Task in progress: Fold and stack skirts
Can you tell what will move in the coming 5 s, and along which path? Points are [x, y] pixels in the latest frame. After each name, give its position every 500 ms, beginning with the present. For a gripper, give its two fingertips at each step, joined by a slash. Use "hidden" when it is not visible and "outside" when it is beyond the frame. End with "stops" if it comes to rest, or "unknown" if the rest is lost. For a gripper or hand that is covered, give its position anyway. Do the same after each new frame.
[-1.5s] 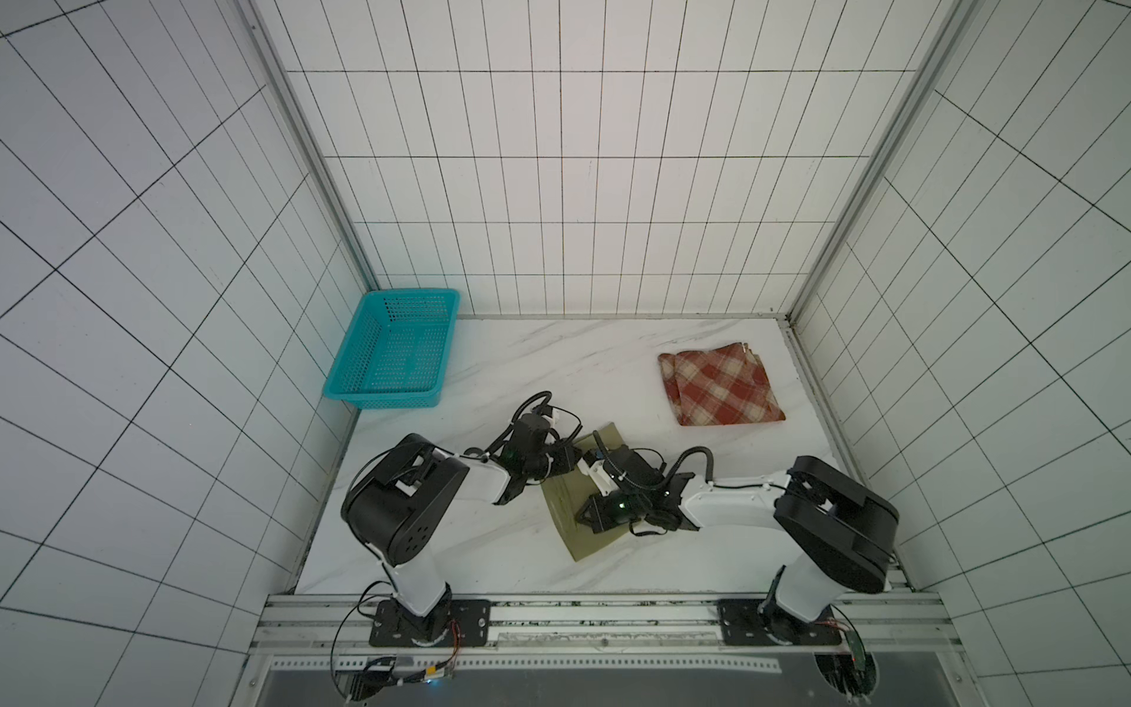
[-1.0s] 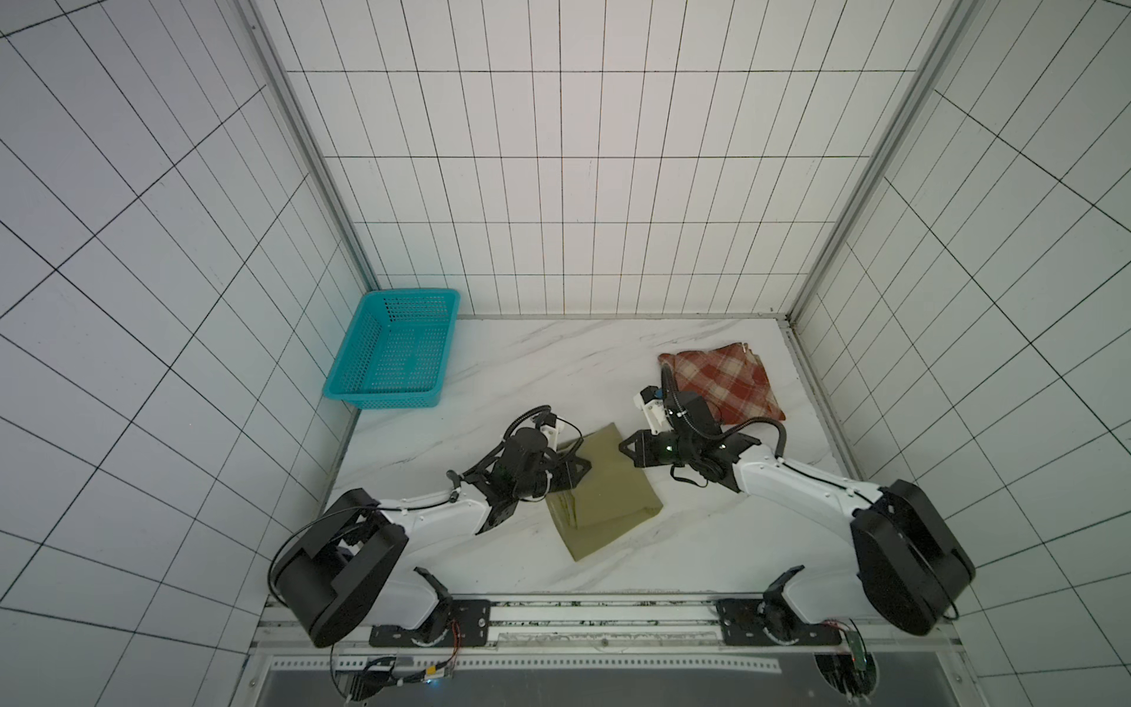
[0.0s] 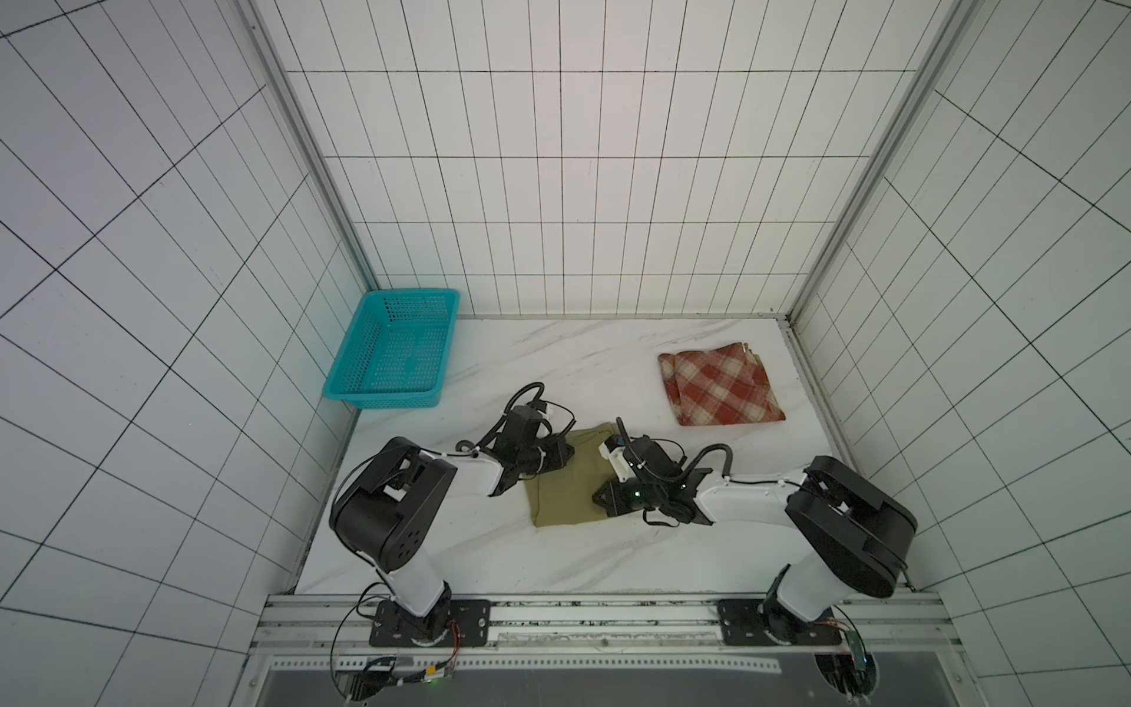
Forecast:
robot's left gripper: [574, 452]/[574, 452] [567, 441]/[568, 441] [556, 471]/[556, 471] [552, 477]/[552, 477] [550, 466]/[551, 466] [547, 476]/[547, 475] [555, 455]/[555, 455] [575, 472]/[576, 471] stops
robot's right gripper: [595, 496]/[596, 496] [592, 446]/[593, 446] [593, 457]/[595, 457] [594, 452]/[595, 452] [599, 448]/[600, 448] [609, 479]/[610, 479] [617, 465]/[631, 464] [623, 467]/[643, 468] [616, 457]/[634, 457] [611, 456]/[629, 455] [608, 463]/[627, 462]

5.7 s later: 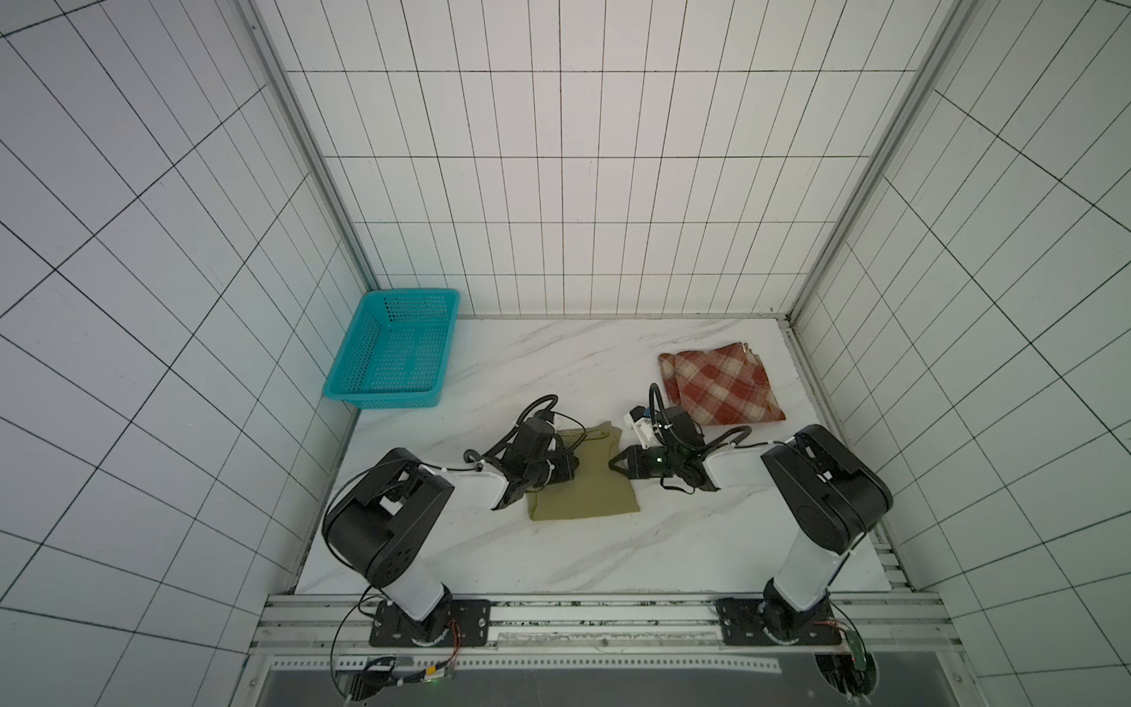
olive green skirt: [581, 472] [594, 451] [625, 419] [661, 390] [689, 374] [708, 371] [721, 372] stops
robot's left gripper: [577, 462]/[577, 462] [550, 435]/[550, 435] [541, 445]/[541, 445] [542, 434]/[542, 434] [544, 431]/[544, 430] [546, 426]/[547, 426] [547, 426]/[548, 426] [548, 431]/[549, 430] [548, 418]/[548, 417] [481, 380]/[519, 367] [425, 399]/[469, 386]
robot's right gripper: [610, 465]/[611, 465] [619, 434]/[621, 433] [650, 400]/[651, 400] [679, 368]/[680, 368] [704, 350]/[704, 351] [733, 347]/[734, 347] [742, 359]/[742, 360] [749, 359]/[752, 362] [772, 337]/[788, 344] [742, 360]/[780, 371] [756, 396]/[802, 409]

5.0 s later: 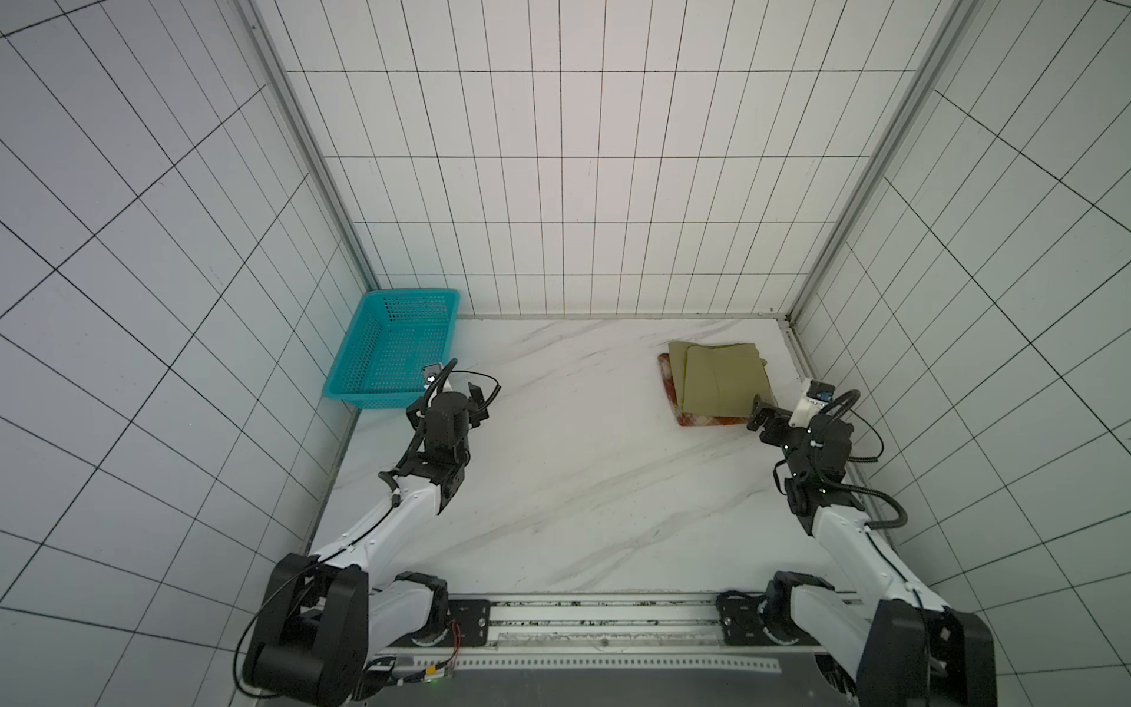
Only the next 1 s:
robot's right gripper: [756, 396]/[802, 409] [743, 411]/[789, 420] [735, 408]/[780, 415]

